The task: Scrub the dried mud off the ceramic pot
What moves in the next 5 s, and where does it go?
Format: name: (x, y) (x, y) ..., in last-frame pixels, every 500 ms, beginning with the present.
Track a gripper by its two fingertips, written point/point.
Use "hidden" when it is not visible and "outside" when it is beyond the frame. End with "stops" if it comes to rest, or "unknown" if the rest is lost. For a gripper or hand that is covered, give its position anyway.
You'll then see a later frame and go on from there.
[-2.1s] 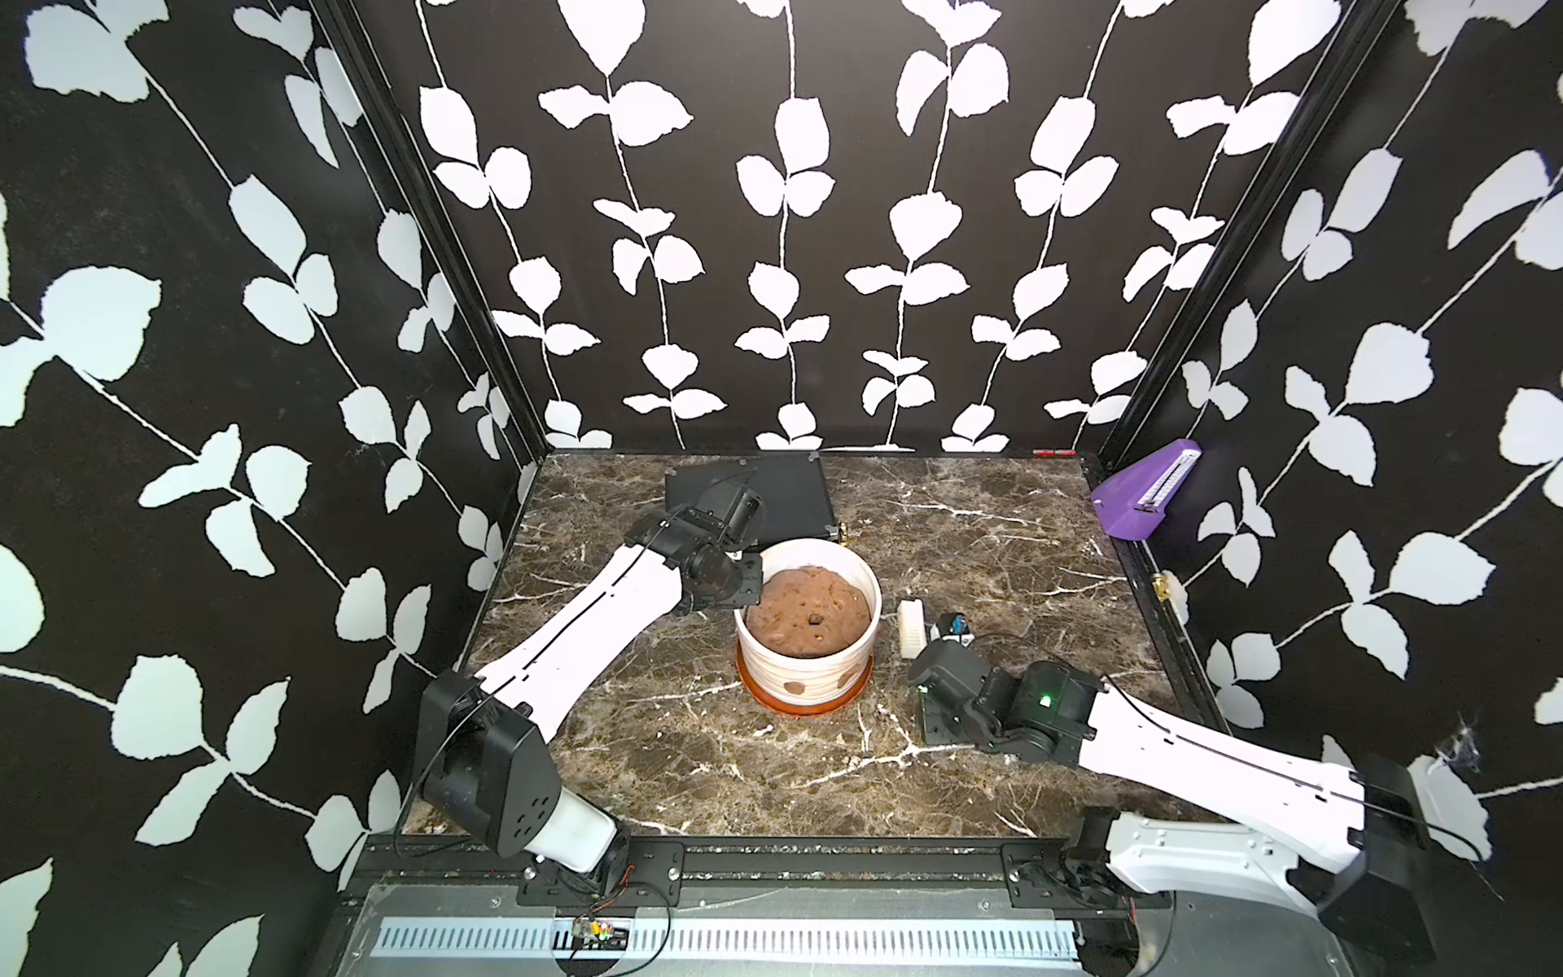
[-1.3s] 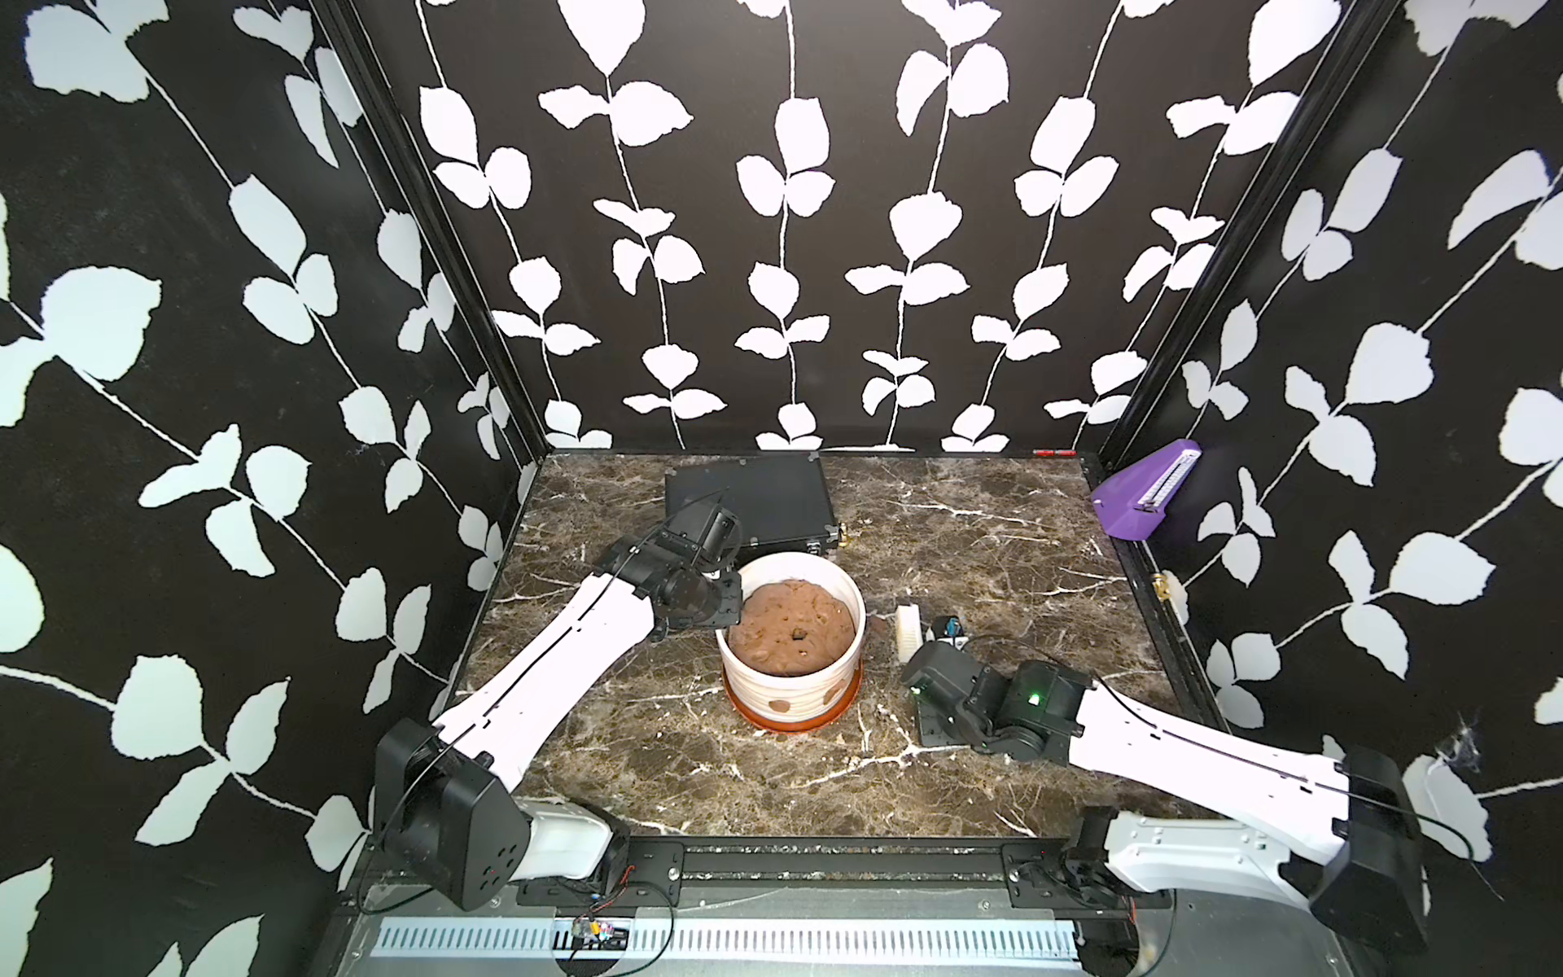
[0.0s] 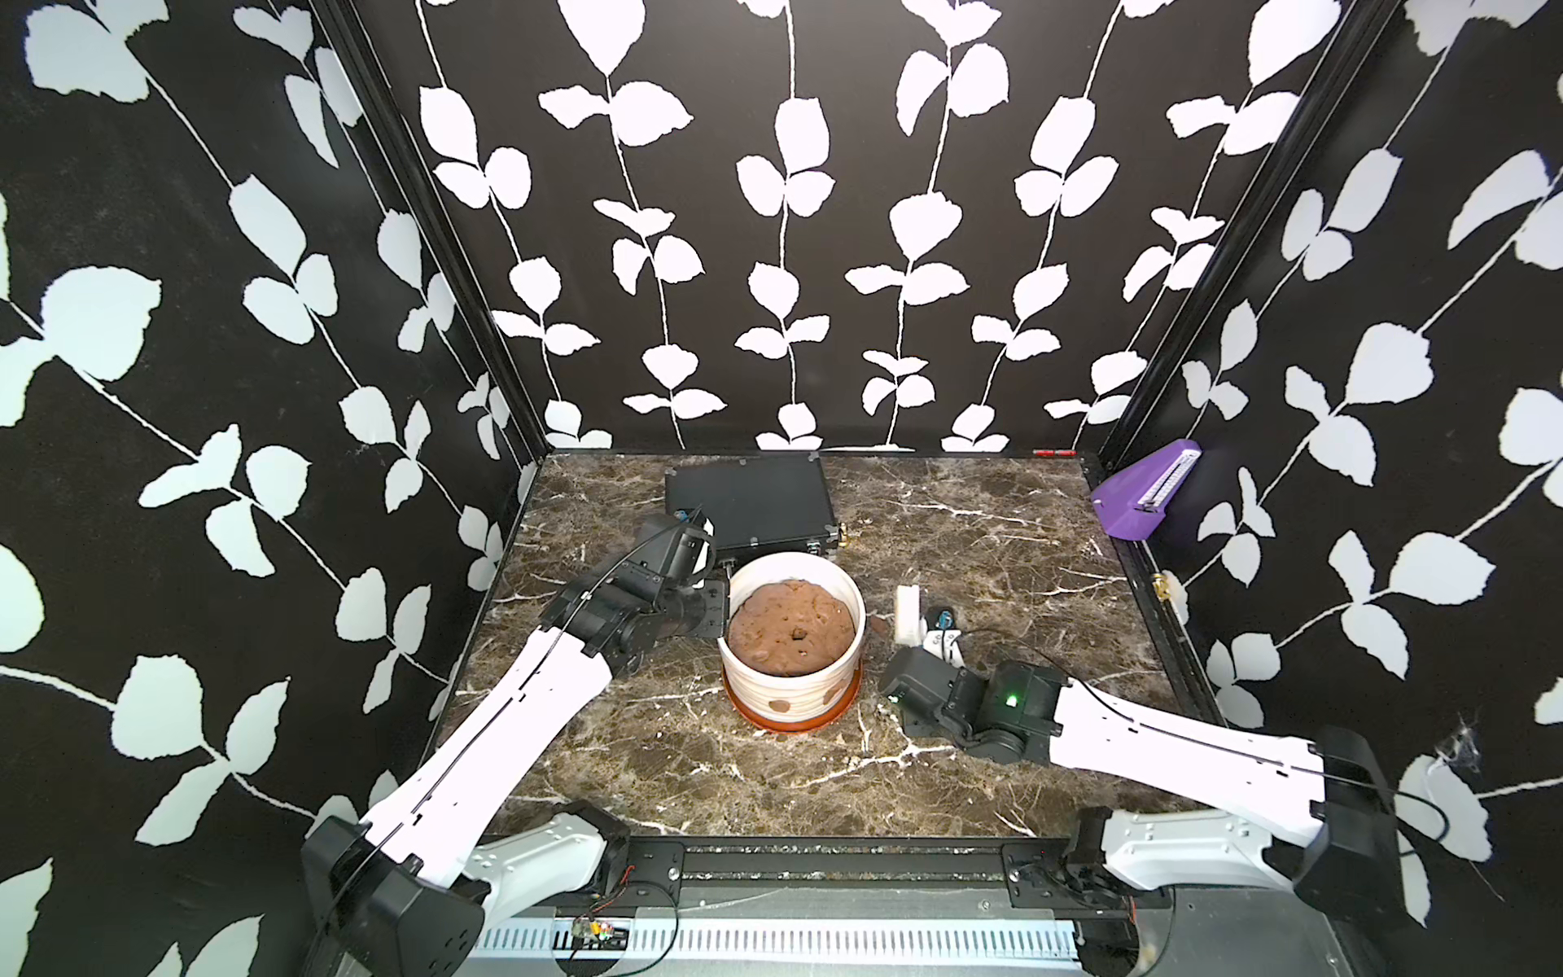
robot's left gripper: (716, 603)/(716, 603) (708, 606)/(739, 607) (727, 596)/(734, 596) (729, 601)/(733, 601) (727, 604)/(731, 603) (726, 600)/(736, 599) (729, 599)/(733, 599) (730, 601)/(733, 601) (730, 601)/(734, 601) (730, 601)/(734, 601) (726, 602)/(750, 600)

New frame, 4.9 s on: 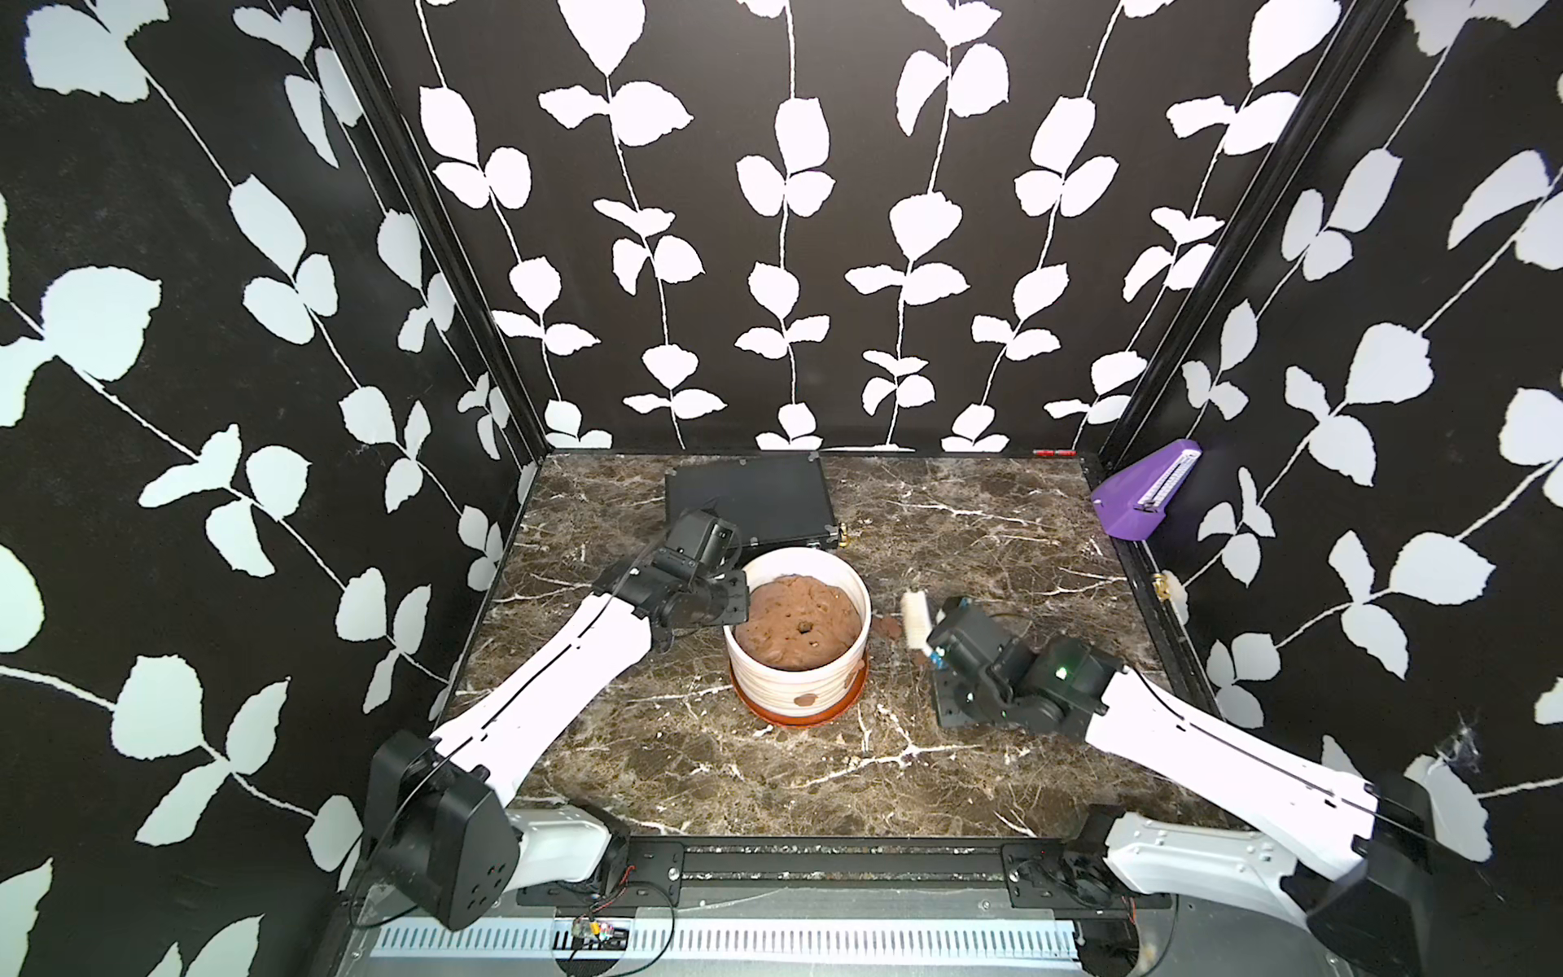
blue-handled scrub brush: (928, 652) (911, 674) (913, 669) (913, 671) (908, 668) (900, 663) (893, 658) (896, 651) (926, 653) (928, 674) (927, 677)
robot's right gripper: (941, 695)/(947, 694) (919, 723)/(926, 723) (922, 719)/(928, 718) (923, 719)/(930, 719) (907, 723)/(914, 723) (905, 711)/(912, 711) (909, 710)/(916, 709) (891, 705)/(897, 704) (937, 700)/(944, 700) (941, 723)/(947, 723) (939, 727)/(946, 727)

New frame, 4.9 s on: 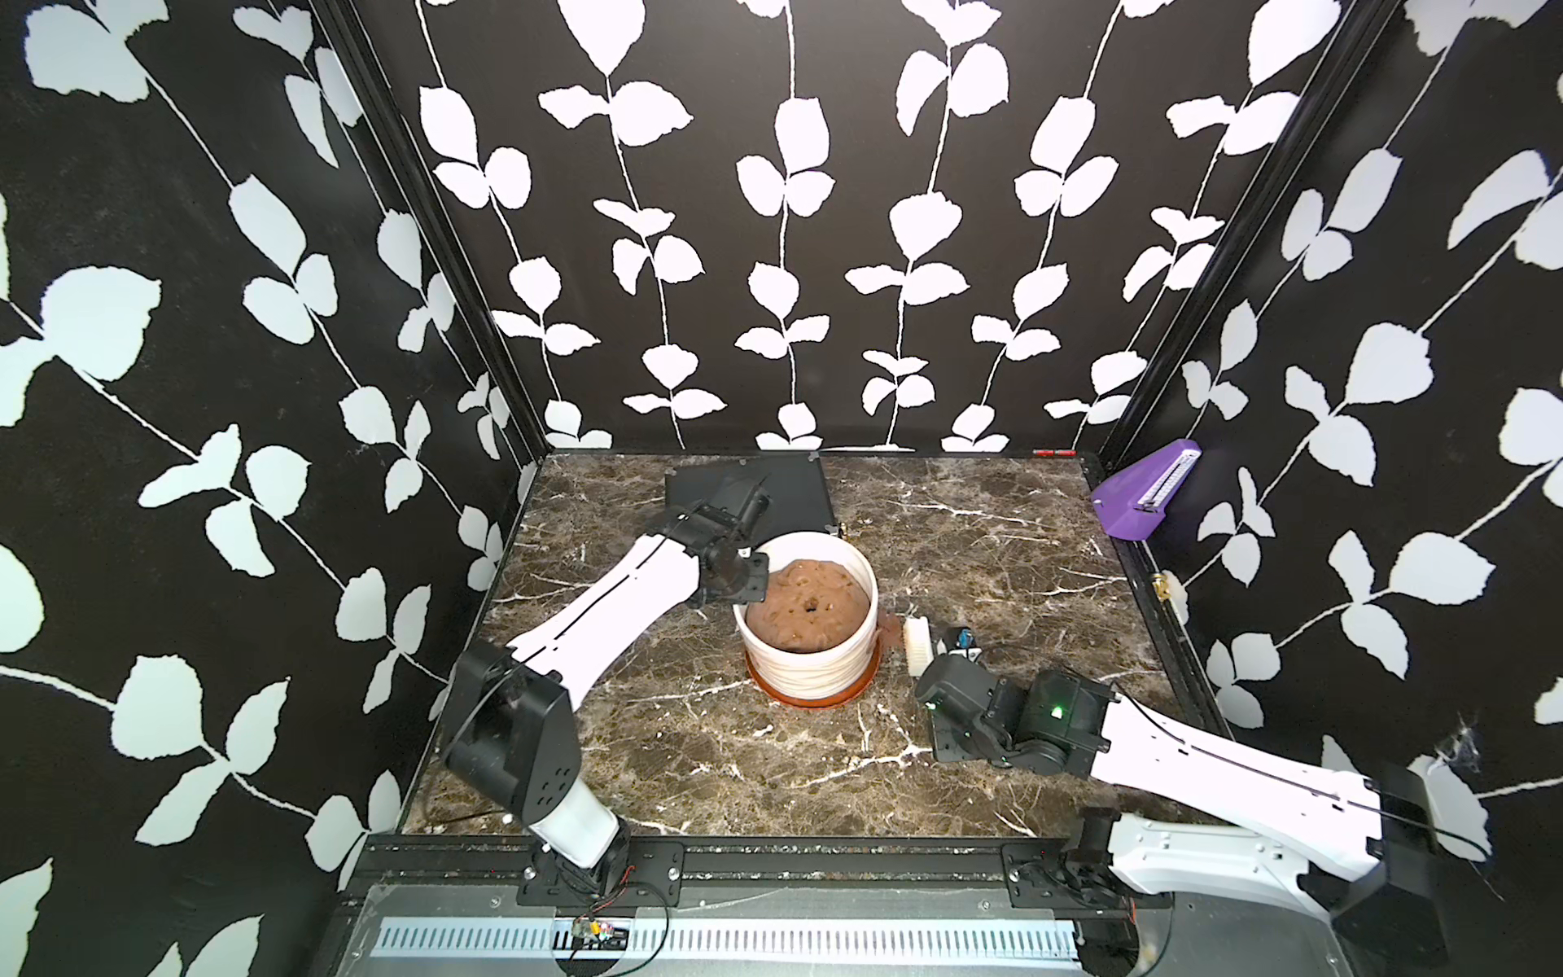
white ceramic pot with soil: (808, 616) (784, 642) (773, 655) (772, 657) (817, 631) (799, 637) stops
orange saucer: (811, 655) (793, 679) (785, 690) (784, 691) (807, 674) (789, 679) stops
blue-handled scrub brush: (928, 677) (922, 679) (923, 677) (925, 677) (923, 679) (923, 679) (913, 670) (906, 660) (900, 662) (935, 660) (932, 666)
robot's left gripper: (744, 589)/(746, 589) (713, 621)/(718, 621) (702, 629)/(721, 629) (725, 580)/(756, 579) (747, 597)/(750, 598) (733, 594)/(735, 594) (731, 601)/(734, 602) (740, 572)/(755, 578) (738, 581)/(755, 586) (736, 592)/(747, 596) (721, 610)/(725, 610)
robot's right gripper: (940, 726)/(946, 726) (932, 726)/(939, 726) (934, 725)/(940, 725) (932, 725)/(939, 725) (931, 729)/(938, 729) (932, 729)/(938, 729) (924, 723)/(930, 723) (925, 705)/(931, 703) (914, 707)/(921, 705) (957, 706)/(964, 704) (938, 720)/(945, 719)

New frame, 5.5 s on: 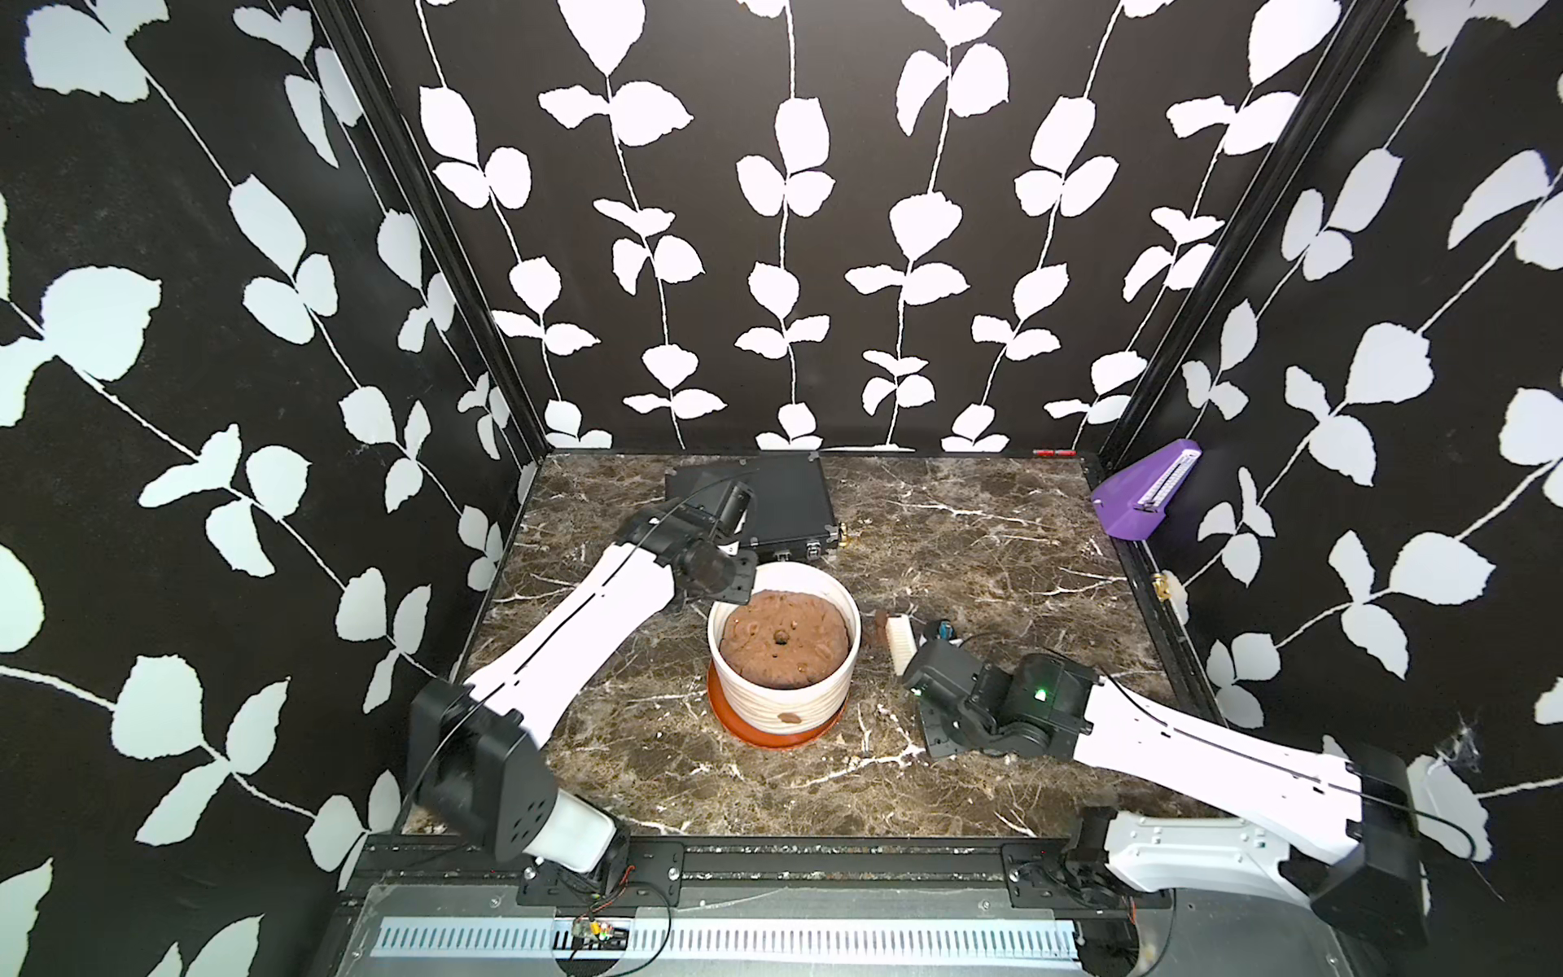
blue-handled scrub brush: (921, 674) (921, 678) (888, 688) (873, 708) (865, 750) (948, 712) (993, 684) (974, 672) (982, 675) stops
robot's left gripper: (717, 581)/(746, 585) (743, 576)/(753, 579) (727, 599)/(729, 599) (704, 626)/(706, 626) (703, 625)/(706, 625) (713, 615)/(715, 615) (696, 572)/(726, 570) (598, 599)/(657, 589) (585, 589)/(651, 580) (548, 599)/(608, 585) (586, 583)/(645, 578)
robot's right gripper: (932, 722)/(938, 721) (939, 726)/(945, 725) (916, 735)/(923, 734) (880, 743)/(887, 742) (865, 816)/(871, 811) (961, 760)/(969, 759) (982, 719)/(988, 721) (964, 700)/(974, 704) (960, 669)/(1014, 686) (1091, 639)/(1158, 674) (1054, 587)/(1115, 609)

